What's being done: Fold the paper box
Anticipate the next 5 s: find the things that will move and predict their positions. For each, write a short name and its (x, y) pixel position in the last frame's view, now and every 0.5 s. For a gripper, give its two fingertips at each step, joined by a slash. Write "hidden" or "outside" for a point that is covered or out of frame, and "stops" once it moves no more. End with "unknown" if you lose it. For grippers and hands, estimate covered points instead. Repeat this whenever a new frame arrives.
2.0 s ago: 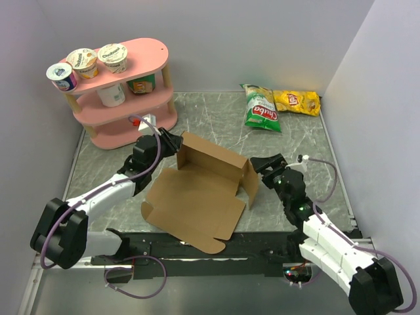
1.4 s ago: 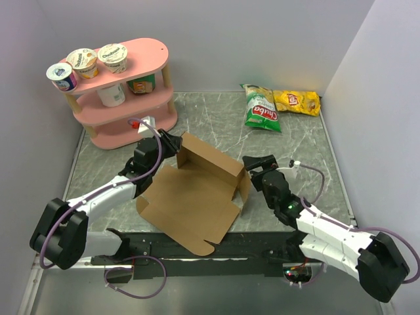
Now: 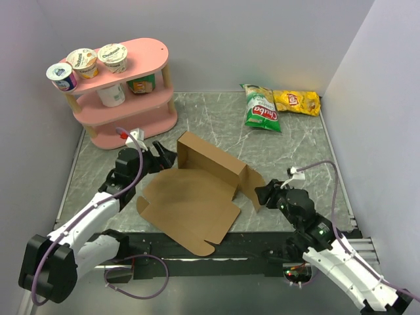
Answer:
brown cardboard box: (198, 194) (202, 185) (204, 177) (202, 176) (202, 177) (201, 177) (200, 175) (200, 173) (197, 171) (195, 169) (193, 168)
robot's left gripper: (158, 157)/(175, 153) (170, 168)/(187, 167) (201, 196)/(217, 200) (234, 200)/(247, 206) (238, 208)/(245, 211) (238, 211)/(244, 214) (230, 198)/(243, 207) (180, 164)/(198, 166) (163, 159)/(183, 160) (158, 144)/(176, 146) (166, 138)/(179, 141)
robot's right gripper: (256, 188)/(265, 188) (260, 176)/(260, 176) (256, 150)/(256, 150) (253, 151)/(254, 151) (252, 158)/(252, 158) (245, 167)/(245, 167) (249, 167)/(249, 167) (255, 162)/(255, 162) (252, 153)/(252, 153) (249, 151)/(249, 151) (246, 148)/(246, 148)

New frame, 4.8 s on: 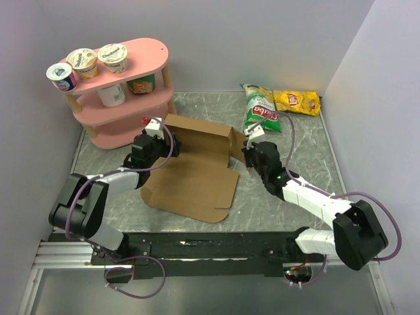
robot's left gripper: (164, 139)/(180, 142) (168, 136)/(177, 138) (173, 141)/(180, 142) (158, 145)/(177, 145) (193, 183)/(209, 189) (212, 189)/(228, 197) (220, 190)/(234, 197) (223, 192)/(237, 199) stops
robot's right gripper: (247, 148)/(247, 148) (246, 146)/(246, 146) (242, 148)/(242, 148) (243, 144)/(243, 144) (242, 138)/(242, 138) (242, 138)/(242, 138) (239, 147)/(239, 147) (231, 150)/(235, 150) (236, 151)/(259, 149) (268, 125)/(288, 128) (250, 140)/(266, 138)

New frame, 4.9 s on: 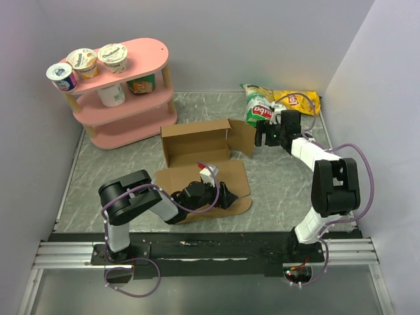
brown cardboard box: (202, 170) (201, 170) (201, 170) (202, 171) (204, 174) (207, 176) (212, 189) (216, 205) (217, 206) (218, 205) (218, 202)
robot's left gripper: (224, 191)/(237, 197) (224, 191)/(237, 197) (224, 191)/(237, 197) (224, 191)/(237, 198) (224, 192)/(236, 198) (215, 192)/(231, 199) (171, 155)/(191, 155) (169, 172)/(188, 173) (175, 175)/(190, 177) (182, 175)/(192, 178) (180, 174)/(191, 176)
robot's right gripper: (253, 139)/(270, 138) (238, 149)/(250, 143) (230, 152)/(242, 144) (221, 143)/(233, 131) (218, 136)/(227, 129) (225, 132)/(227, 130) (236, 144)/(237, 144) (245, 161)/(246, 161) (247, 162)/(249, 162) (254, 166)/(256, 166) (255, 165)/(258, 165)

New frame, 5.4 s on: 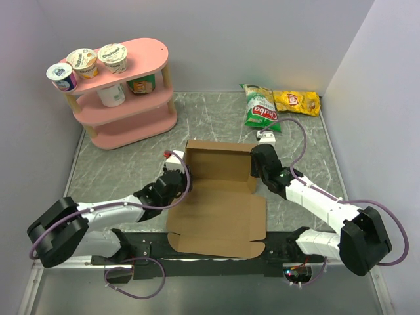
robot's left gripper: (183, 172)/(192, 174) (186, 168)/(189, 168) (187, 168)/(189, 168) (186, 168)/(188, 168) (184, 168)/(186, 168) (184, 167)/(185, 167) (184, 167)/(186, 167) (184, 165)/(187, 165) (174, 159)/(195, 161) (167, 149)/(186, 149) (162, 149)/(179, 148)
robot's right gripper: (254, 165)/(257, 165) (251, 166)/(258, 165) (248, 168)/(257, 168) (255, 167)/(255, 167) (254, 166)/(254, 166) (254, 167)/(254, 167) (254, 167)/(254, 167) (246, 162)/(266, 165) (248, 164)/(272, 163) (230, 156)/(250, 142) (218, 156)/(228, 141)

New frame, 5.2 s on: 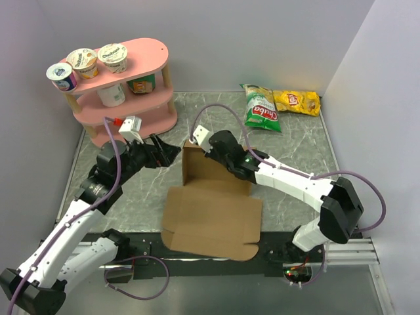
brown cardboard box: (213, 201) (198, 184) (199, 184) (207, 173) (206, 173) (202, 171) (201, 175) (205, 184) (207, 190) stops
robot's left gripper: (161, 147)/(179, 147) (155, 139)/(175, 140) (145, 128)/(165, 127) (136, 141)/(154, 137) (145, 157)/(161, 154) (162, 155)/(165, 154) (171, 139)/(171, 139) (189, 143)/(189, 143) (196, 150)/(196, 150) stops
robot's right gripper: (221, 149)/(224, 145) (240, 144)/(241, 142) (251, 170)/(253, 169) (259, 177)/(261, 177) (258, 176)/(261, 177) (253, 179)/(257, 180) (247, 170)/(266, 172) (250, 159)/(270, 149) (241, 158)/(256, 144) (235, 158)/(246, 145) (236, 160)/(241, 154)

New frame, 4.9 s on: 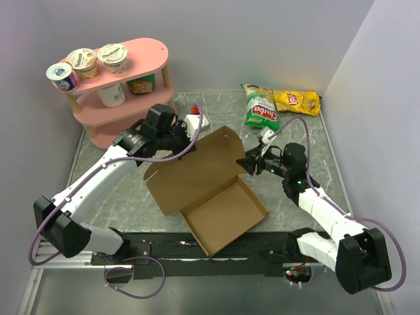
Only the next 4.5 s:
brown cardboard box: (206, 190) (204, 190) (204, 189) (213, 184) (221, 176) (225, 172) (229, 172) (234, 171) (234, 171) (227, 174)
robot's left gripper: (196, 149)/(196, 149) (196, 150)/(196, 150) (194, 138)/(204, 152) (142, 105)/(166, 111) (155, 160)/(172, 163) (168, 155)/(179, 158) (191, 155)/(191, 155) (198, 153)/(198, 153) (198, 154)/(198, 154) (192, 154)/(192, 154)
robot's right gripper: (236, 160)/(242, 153) (232, 160)/(234, 158) (235, 158)/(235, 158) (250, 157)/(250, 157) (263, 152)/(263, 152) (263, 152)/(263, 152) (265, 153)/(265, 153) (268, 159)/(268, 159) (267, 162)/(267, 162) (261, 164)/(261, 164)

